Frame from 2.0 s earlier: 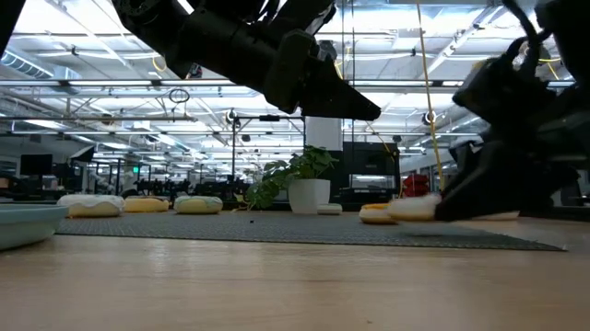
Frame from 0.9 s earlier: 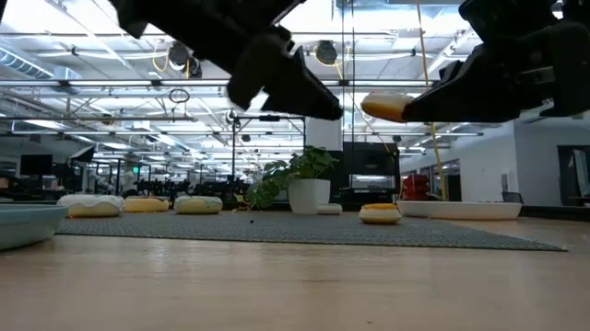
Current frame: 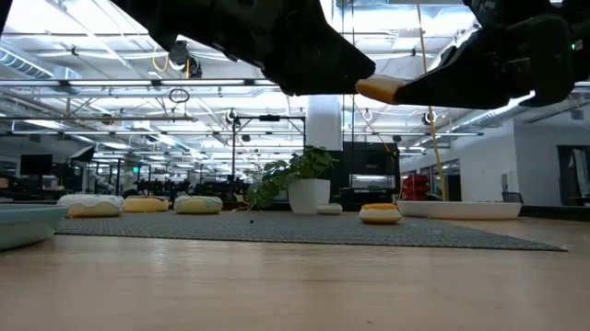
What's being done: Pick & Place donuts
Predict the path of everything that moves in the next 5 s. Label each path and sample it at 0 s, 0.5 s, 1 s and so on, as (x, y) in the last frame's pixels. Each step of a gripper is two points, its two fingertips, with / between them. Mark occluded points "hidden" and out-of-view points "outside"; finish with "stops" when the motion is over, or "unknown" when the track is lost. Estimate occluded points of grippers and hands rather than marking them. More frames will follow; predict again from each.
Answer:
pink frosted donut: (383, 89) (383, 88) (383, 88) (383, 88) (384, 86) (360, 83) (234, 72) (76, 114) (7, 172) (4, 207) (1, 219)
robot's left gripper: (364, 87)/(373, 71) (371, 90)/(381, 74) (375, 92)/(385, 80) (375, 92)/(384, 81) (378, 89)/(381, 84) (380, 86)/(381, 84) (267, 92)/(264, 90) (24, 120)/(8, 114) (25, 179)/outside (23, 205)/outside (43, 184)/outside
robot's right gripper: (393, 97)/(392, 97) (392, 95)/(391, 95) (392, 95)/(391, 95) (393, 96)/(392, 96) (395, 95)/(393, 95) (403, 97)/(397, 98) (443, 38)/(414, 51) (472, 10)/(443, 32) (469, 13)/(442, 35) (470, 16)/(442, 37) (470, 19)/(443, 40)

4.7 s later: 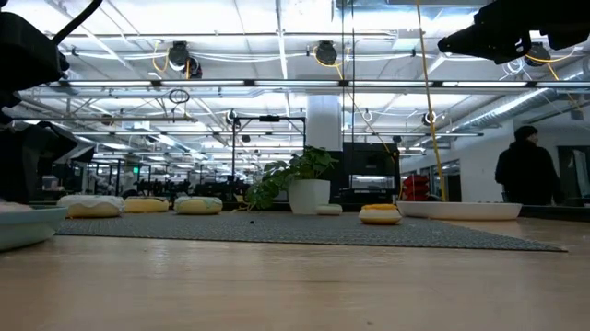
orange frosted donut: (380, 213) (380, 213) (380, 213) (380, 213) (377, 213) (375, 213) (358, 190) (339, 141) (337, 133) (338, 140) (337, 139)
robot's left gripper: (23, 205)/outside (99, 108)/(32, 77) (171, 56)/(161, 37) (177, 72)/(172, 58) (180, 65)/(175, 49) (180, 65)/(175, 49) (183, 75)/(172, 59) (244, 95)/(245, 83) (302, 119)/(305, 107) (329, 132)/(336, 126) (324, 138)/(333, 134)
robot's right gripper: (470, 19)/(443, 40) (469, 14)/(441, 33) (398, 81)/(398, 90) (391, 178)/(392, 172) (386, 215)/(389, 205) (379, 212)/(382, 206) (368, 196)/(369, 194) (346, 141)/(345, 141) (344, 132)/(343, 133) stops

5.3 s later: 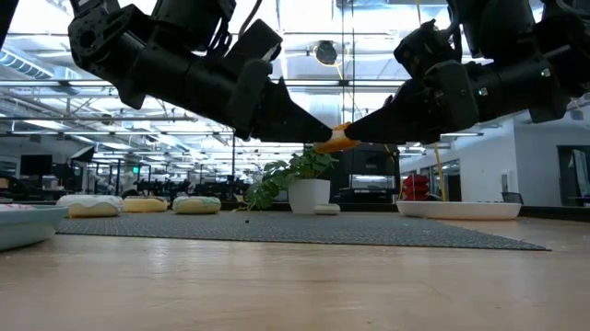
orange frosted donut: (336, 138) (333, 120) (330, 103) (326, 85) (325, 84) (325, 77) (325, 75) (324, 76) (324, 82) (314, 134) (297, 213)
robot's left gripper: (324, 137)/(333, 135) (309, 90)/(313, 82) (307, 90)/(310, 79) (303, 102)/(307, 90) (310, 88)/(316, 69) (311, 86)/(317, 68) (314, 90)/(319, 71) (316, 83)/(320, 69) (316, 81)/(318, 76) (299, 72)/(299, 72) (278, 111)/(277, 110)
robot's right gripper: (345, 132)/(343, 133) (341, 117)/(339, 119) (336, 93)/(335, 96) (335, 81)/(334, 84) (334, 78)/(333, 82) (334, 70)/(333, 75) (334, 68)/(333, 73) (334, 69)/(333, 73) (335, 77)/(333, 83) (336, 74)/(333, 84) (347, 136)/(345, 139)

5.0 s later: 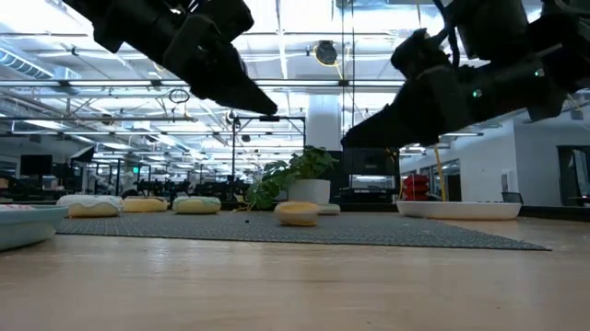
orange frosted donut: (297, 213) (298, 214) (294, 185) (289, 149) (306, 35) (314, 8) (310, 28) (308, 29) (308, 26) (309, 34) (308, 43)
robot's left gripper: (278, 111)/(277, 110) (277, 112)/(277, 111) (276, 114)/(276, 113) (273, 118)/(272, 117) (268, 110)/(266, 110) (269, 90)/(265, 96) (290, 41)/(282, 49) (314, 59)/(297, 71) (323, 40)/(311, 50) (319, 29)/(305, 37) (320, 42)/(314, 45)
robot's right gripper: (347, 136)/(345, 139) (310, 205)/(316, 192) (303, 221)/(312, 210) (292, 163)/(294, 163) (314, 63)/(311, 79) (332, 12)/(330, 25) (326, 38)/(324, 50) (316, 41)/(314, 52) (318, 41)/(315, 53) (318, 43)/(316, 54) (315, 59)/(313, 69)

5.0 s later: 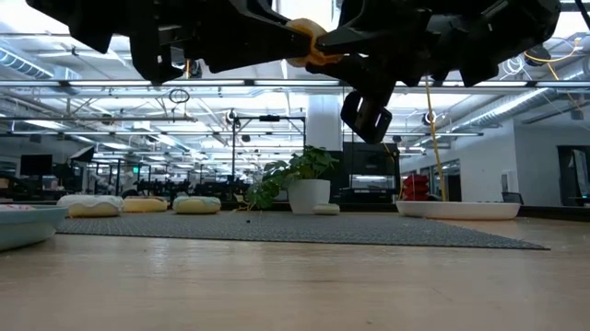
orange frosted donut: (308, 43) (300, 31) (292, 31) (284, 73) (268, 92) (265, 94) (267, 86) (266, 76) (264, 66) (263, 70) (272, 59)
robot's left gripper: (320, 42)/(314, 45) (304, 22)/(302, 21) (292, 24)/(292, 22) (294, 69)/(294, 68) (268, 91)/(268, 89) (269, 91)/(269, 89) (270, 80)/(270, 78) (270, 81)/(270, 78) (269, 60)/(268, 51) (256, 14)/outside (240, 89)/(233, 84)
robot's right gripper: (315, 59)/(313, 69) (321, 49)/(318, 59) (323, 104)/(318, 107) (323, 140)/(324, 138) (284, 104)/(292, 97) (265, 94)/(275, 87) (266, 92)/(275, 84) (263, 83)/(272, 76) (264, 73)/(267, 71) (265, 73)/(266, 73) (276, 55)/(276, 58)

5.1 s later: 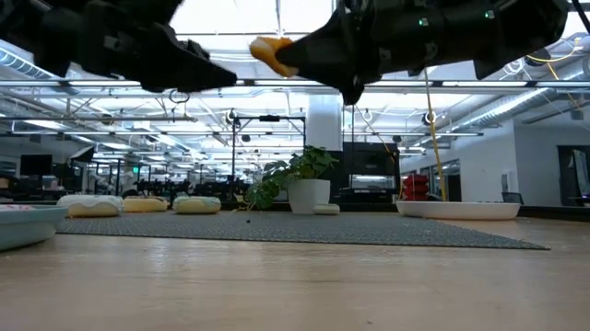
orange frosted donut: (275, 56) (276, 69) (277, 73) (268, 76) (216, 73) (184, 71) hidden hidden hidden hidden hidden
robot's left gripper: (239, 80)/(231, 77) (259, 75)/(252, 73) (274, 71)/(266, 69) (274, 73)/(272, 72) (263, 56)/(262, 56) (58, 52)/(55, 51) outside outside outside outside outside
robot's right gripper: (276, 61)/(277, 64) (277, 74)/(278, 77) (278, 79)/(279, 82) (279, 80)/(280, 83) (288, 83)/(286, 90) (310, 34)/(304, 58) (330, 30)/(322, 57) stops

